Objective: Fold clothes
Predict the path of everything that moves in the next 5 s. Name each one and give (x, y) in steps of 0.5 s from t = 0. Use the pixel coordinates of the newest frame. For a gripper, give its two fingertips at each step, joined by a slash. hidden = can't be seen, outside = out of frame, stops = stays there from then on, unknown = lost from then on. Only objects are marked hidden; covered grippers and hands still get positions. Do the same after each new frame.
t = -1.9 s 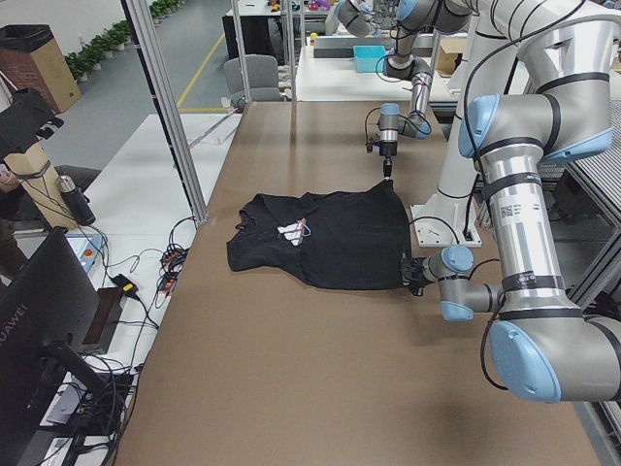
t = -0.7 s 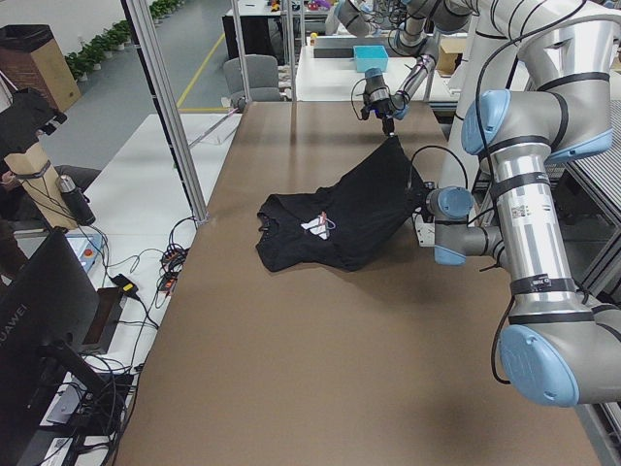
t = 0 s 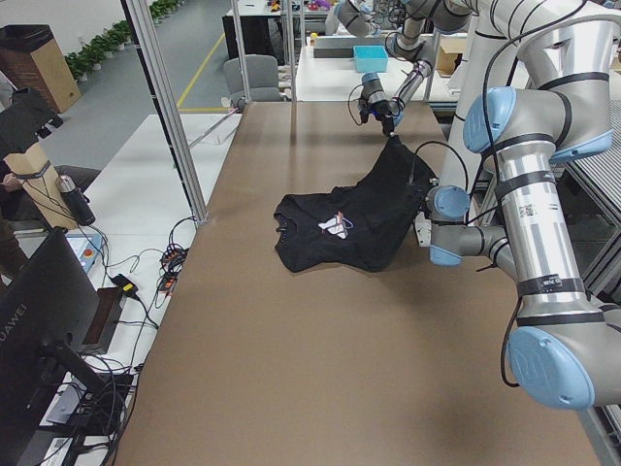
black T-shirt: (355, 217) (344, 220) (333, 222) (322, 223) (314, 222) (312, 222) (311, 222) (311, 225) (312, 231) stops
left gripper: (423, 205)/(425, 207) (388, 211)/(390, 213) (352, 217)/(354, 219) (326, 231)/(328, 232) (314, 250)/(316, 251) (301, 259)/(303, 260) (295, 257)/(298, 258) (292, 254)/(298, 253) (288, 252)/(300, 250) (284, 250)/(299, 247) (282, 248)/(297, 244)
right gripper: (391, 136)/(394, 135) (367, 137)/(370, 136) (344, 138)/(347, 138) (322, 142)/(325, 142) (309, 148)/(312, 148) (302, 151)/(305, 152) (297, 151)/(300, 152) (296, 153)/(299, 155) (295, 156)/(298, 159) (305, 163)/(308, 166) (321, 172)/(324, 175)

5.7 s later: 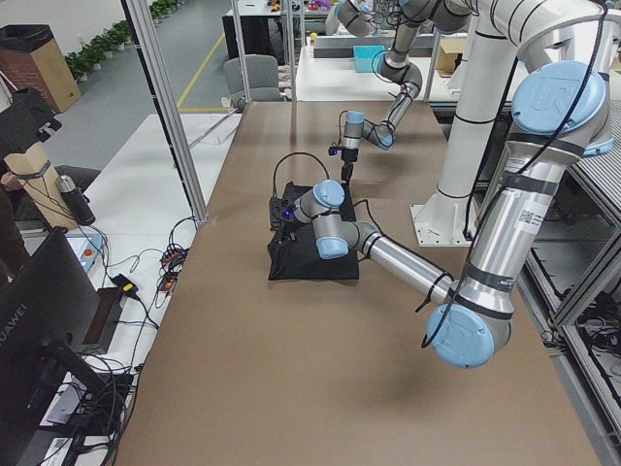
black T-shirt: (312, 233) (317, 231) (322, 229) (330, 227) (339, 226) stops
left gripper: (278, 245)/(294, 241) (276, 244)/(293, 241) (274, 244)/(293, 242) (273, 244)/(292, 242) (282, 247)/(300, 244) (304, 252)/(320, 248) (325, 259)/(339, 255) (342, 271)/(356, 268) (353, 280)/(365, 279) (353, 283)/(362, 284) (356, 277)/(362, 277)
right gripper: (344, 184)/(346, 187) (356, 182)/(359, 184) (368, 179)/(371, 180) (384, 178)/(387, 178) (386, 175)/(389, 176) (360, 167)/(362, 169) (340, 161)/(342, 164) (338, 160)/(340, 163) stops

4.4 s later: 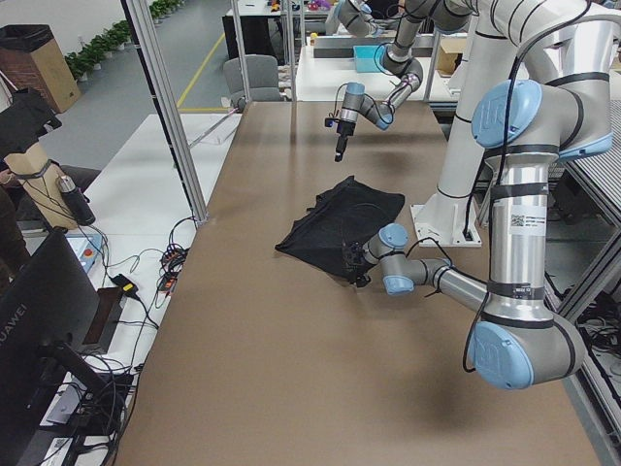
black T-shirt: (341, 227) (341, 226) (341, 225) (335, 223) (327, 220) (315, 220) (306, 223) (303, 224) stops
left gripper: (352, 284)/(362, 285) (355, 278)/(362, 279) (358, 271)/(362, 272) (336, 262)/(339, 262) (298, 251)/(301, 251) (263, 237)/(266, 238) (243, 229)/(247, 231) (235, 229)/(242, 232) (227, 230)/(236, 233) stops
right gripper: (336, 159)/(339, 162) (335, 159)/(338, 162) (335, 159)/(338, 162) (335, 159)/(338, 162) (335, 158)/(338, 161) (334, 158)/(337, 160) (334, 160)/(337, 162) (335, 164)/(338, 166) (337, 168)/(339, 169) (345, 176)/(350, 181) (355, 184)/(362, 193)

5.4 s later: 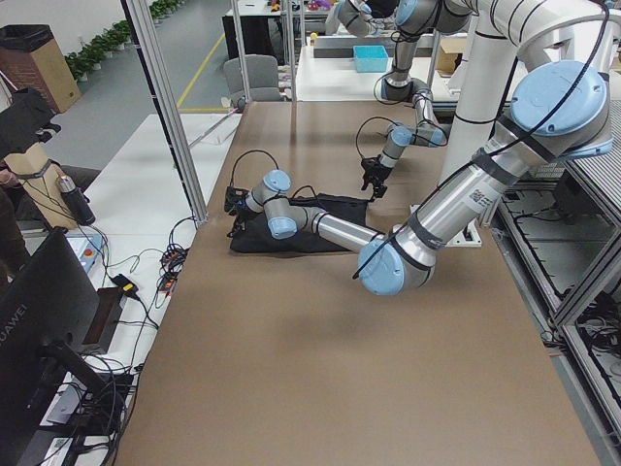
black T-shirt: (301, 225) (301, 225) (301, 225) (301, 225) (301, 224) (309, 220) (317, 216) stops
right gripper: (362, 190)/(372, 202) (364, 195)/(371, 202) (365, 200)/(369, 202) (359, 196)/(363, 197) (353, 191)/(356, 193) (364, 185)/(366, 187) (375, 179)/(376, 181) (362, 176)/(364, 179) (332, 177)/(334, 179) (307, 185)/(310, 188) (289, 189)/(293, 193)

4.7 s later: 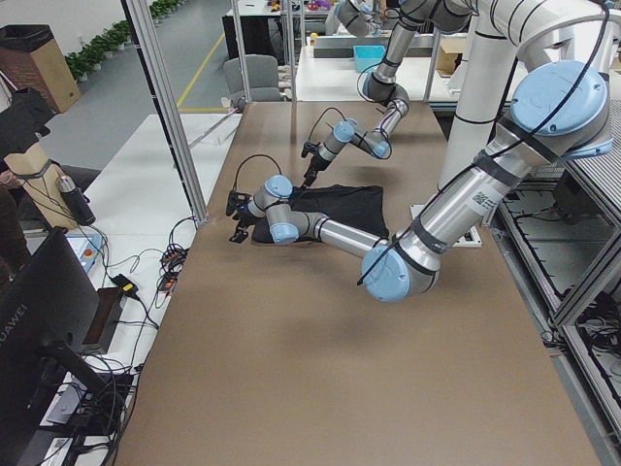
right gripper: (300, 188)/(303, 192) (285, 189)/(289, 193) (273, 190)/(278, 195) (270, 191)/(274, 196) (268, 189)/(273, 194) (268, 184)/(272, 188) (267, 177)/(271, 180) (267, 170)/(271, 173) (270, 171)/(276, 175) (277, 172)/(284, 174) (287, 171)/(294, 172)

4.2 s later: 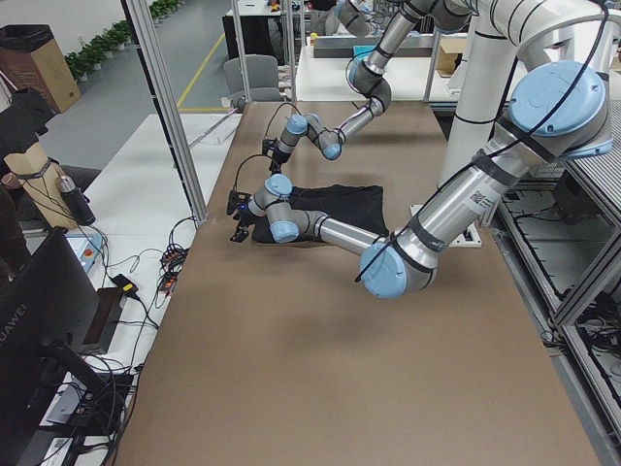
right gripper: (271, 172)/(278, 176) (280, 172)/(287, 174) (290, 171)/(297, 171) (300, 171)/(307, 169) (305, 180)/(310, 179) (309, 190)/(313, 190) (312, 190)/(315, 190) (314, 189)/(318, 189) (317, 189)/(321, 189) (321, 189)/(325, 189) (326, 190)/(330, 189)

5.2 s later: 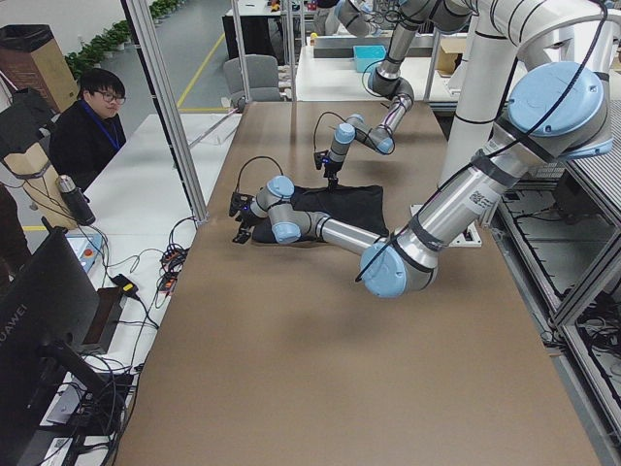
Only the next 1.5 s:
right gripper: (329, 190)/(333, 189) (319, 189)/(322, 188) (309, 187)/(312, 187) (299, 186)/(302, 186)

